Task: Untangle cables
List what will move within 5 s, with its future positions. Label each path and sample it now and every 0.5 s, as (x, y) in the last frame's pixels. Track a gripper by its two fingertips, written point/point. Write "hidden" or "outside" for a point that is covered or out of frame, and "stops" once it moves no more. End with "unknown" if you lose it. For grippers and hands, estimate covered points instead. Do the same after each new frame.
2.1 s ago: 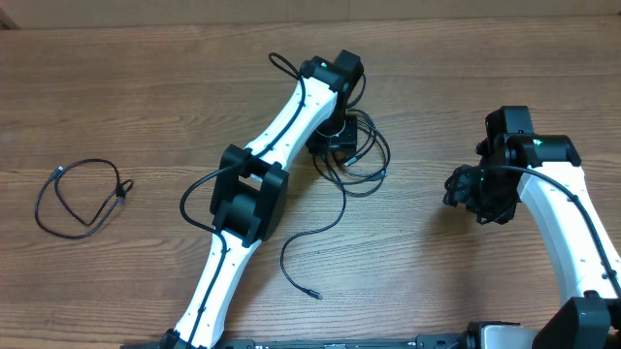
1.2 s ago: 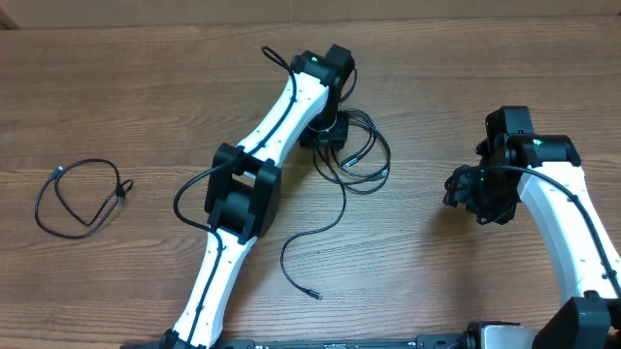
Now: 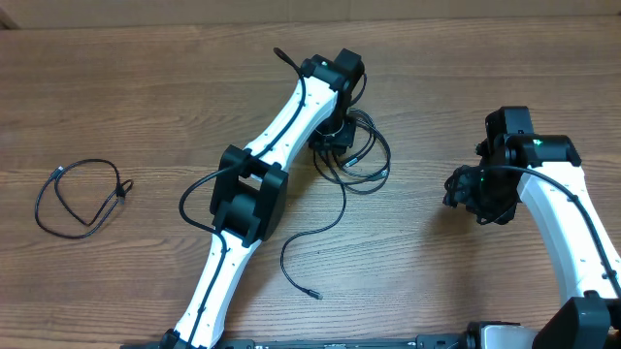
black USB cable: (353, 149) (353, 149) (353, 149) (352, 152) (341, 140) (320, 142) (310, 149) stops
black cable with silver plugs: (339, 187) (339, 187) (339, 187) (337, 189) (326, 181) (315, 180) (311, 184) stops
robot's left gripper: (325, 152)/(338, 153) (316, 148)/(329, 149) (322, 150)/(334, 151) (326, 158)/(336, 159) (324, 141)/(325, 141) (296, 54)/(303, 55) (279, 88)/(295, 91) (285, 130)/(298, 132) (250, 174)/(268, 175) (272, 152)/(304, 151) (302, 175)/(308, 175)

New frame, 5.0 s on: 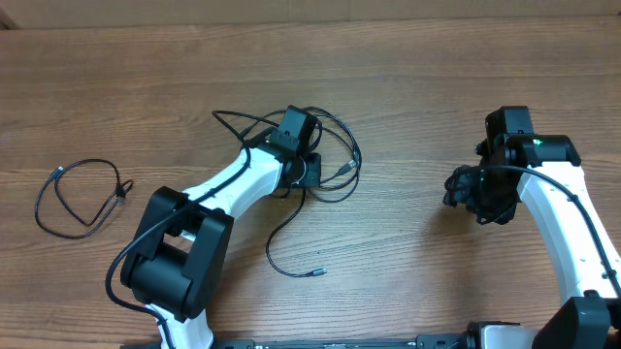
black USB cable: (310, 149) (308, 138) (270, 121) (183, 116) (128, 137) (85, 160) (87, 168) (88, 175) (89, 181) stops
black cable with silver plugs: (311, 184) (311, 179) (310, 193) (307, 203) stops
robot's left gripper: (304, 175)/(307, 175) (321, 100)/(322, 100) outside outside outside outside outside (44, 133)/(83, 110) (132, 97)/(165, 76) (243, 103)/(283, 111) (275, 121)/(305, 141)

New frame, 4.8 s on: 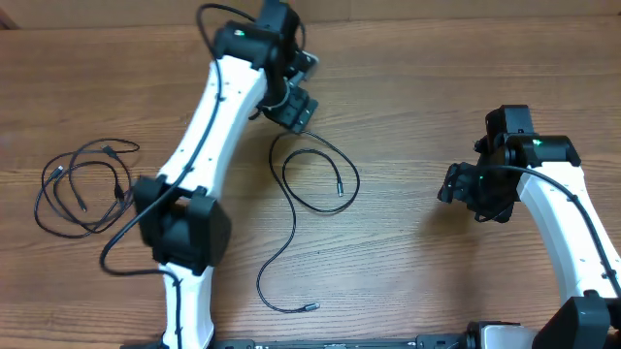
black cable with silver plugs: (307, 204) (307, 204) (307, 204) (310, 202) (301, 172) (216, 158) (116, 156) (69, 167) (71, 183) (72, 193) (67, 200)
robot's left gripper: (266, 108)/(302, 127) (274, 129)/(301, 146) (276, 134)/(300, 146) (285, 145)/(285, 145) (270, 113)/(270, 113) (127, 49)/(127, 49) (6, 113)/(7, 112) outside (6, 153)/(6, 153) (43, 177)/(47, 174) (36, 181)/(68, 157)

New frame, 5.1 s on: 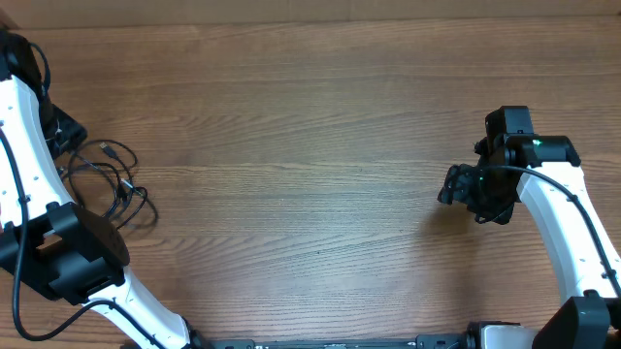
robot's left gripper: (41, 178)/(72, 154) (119, 134)/(148, 116) (167, 146)/(196, 135) (221, 212)/(259, 214) (206, 251)/(256, 255) (167, 244)/(226, 246) (137, 241)/(201, 237) (137, 257)/(200, 252) stops
robot's right gripper: (443, 199)/(477, 212) (443, 199)/(477, 212) (443, 200)/(477, 212) (441, 200)/(479, 214) (445, 207)/(478, 219) (463, 184)/(517, 198) (478, 209)/(534, 223) (478, 209)/(535, 223) (478, 209)/(535, 223) (479, 191)/(534, 203) (473, 193)/(524, 197)

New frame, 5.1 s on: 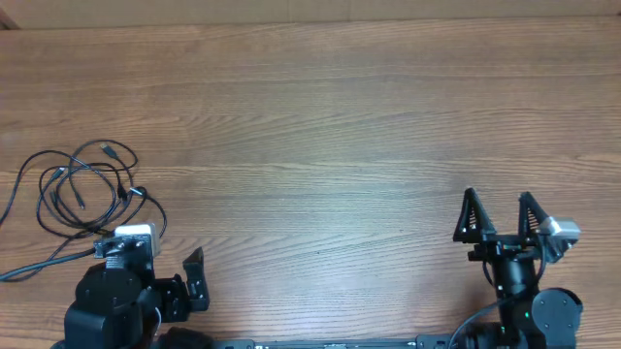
robot's left gripper: (136, 257)/(200, 252) (136, 257)/(200, 252) (136, 257)/(200, 252) (136, 257)/(200, 252) (136, 257)/(200, 252) (136, 257)/(200, 252) (127, 250)/(185, 232) (150, 219)/(201, 209) (144, 190)/(204, 190) (175, 202)/(226, 207) (176, 202)/(228, 207)
robot's right gripper: (471, 190)/(521, 193) (466, 185)/(514, 185) (437, 199)/(488, 191) stops

